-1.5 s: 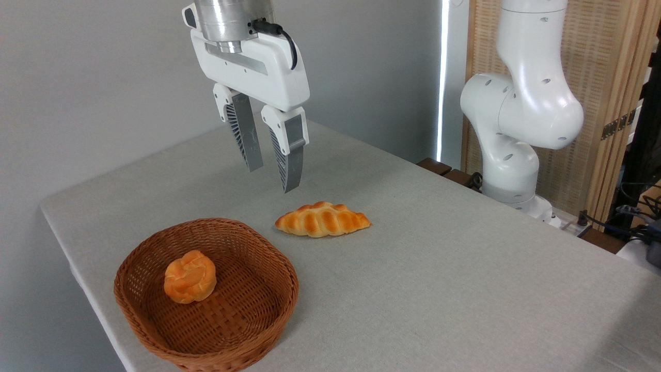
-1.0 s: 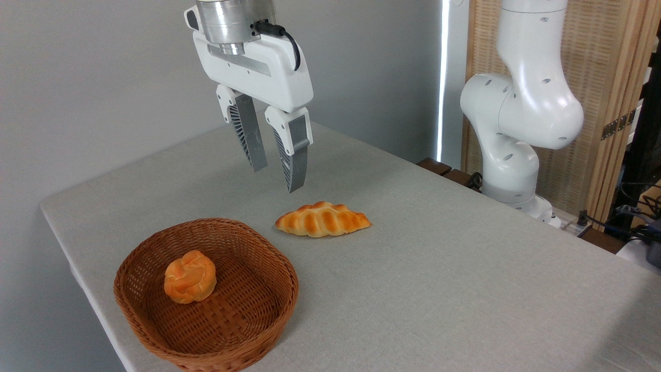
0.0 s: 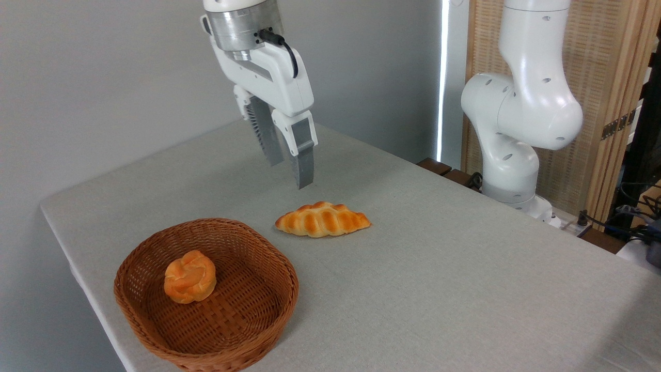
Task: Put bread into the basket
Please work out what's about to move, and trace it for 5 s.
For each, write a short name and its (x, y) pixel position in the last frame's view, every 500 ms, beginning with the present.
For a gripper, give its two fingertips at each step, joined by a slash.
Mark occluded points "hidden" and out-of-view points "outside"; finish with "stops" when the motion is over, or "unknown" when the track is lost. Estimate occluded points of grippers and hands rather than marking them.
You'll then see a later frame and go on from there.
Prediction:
robot gripper: (277, 163)/(305, 186) (302, 172)/(321, 194) (326, 180)/(337, 203) (351, 189)/(353, 211) (358, 194)/(359, 220) (357, 202)/(359, 230) (353, 208)/(355, 234) (342, 211)/(344, 237) (335, 213)/(336, 240) (332, 216)/(333, 239) (331, 219)/(332, 237)

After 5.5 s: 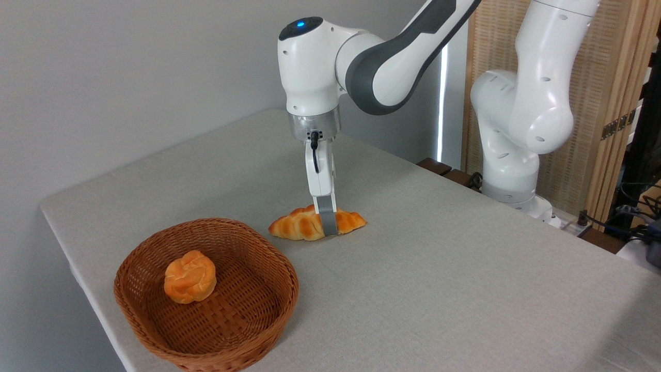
long braided bread: (315, 224) (314, 223) (308, 218) (289, 206) (270, 194) (250, 191) (225, 223) (216, 255) (214, 260) (221, 265) (229, 271)
robot gripper: (330, 222)/(330, 235) (329, 220)/(329, 232) (323, 214)/(324, 226) (304, 200)/(308, 213) (284, 186)/(292, 201) (264, 180)/(275, 197) (240, 206)/(255, 226) (233, 236)/(249, 257) (230, 242)/(246, 266) (228, 242)/(247, 269) (226, 242)/(249, 272)

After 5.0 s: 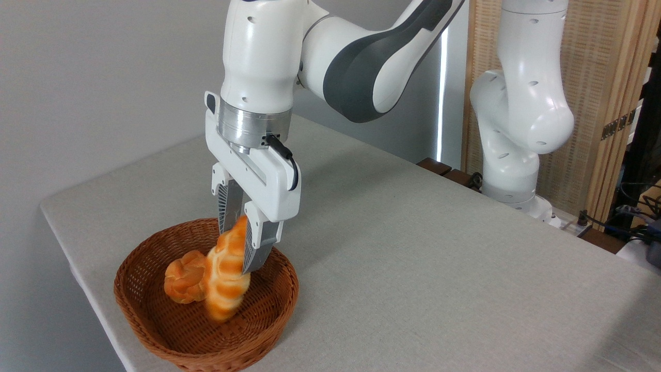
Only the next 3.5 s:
long braided bread: (229, 271) (257, 275) stops
robot gripper: (226, 242)/(249, 272) (224, 240)/(252, 276) (208, 229)/(234, 267) (239, 202)/(270, 234) (232, 196)/(264, 216) (236, 193)/(270, 213) (241, 190)/(275, 210) (244, 187)/(279, 208)

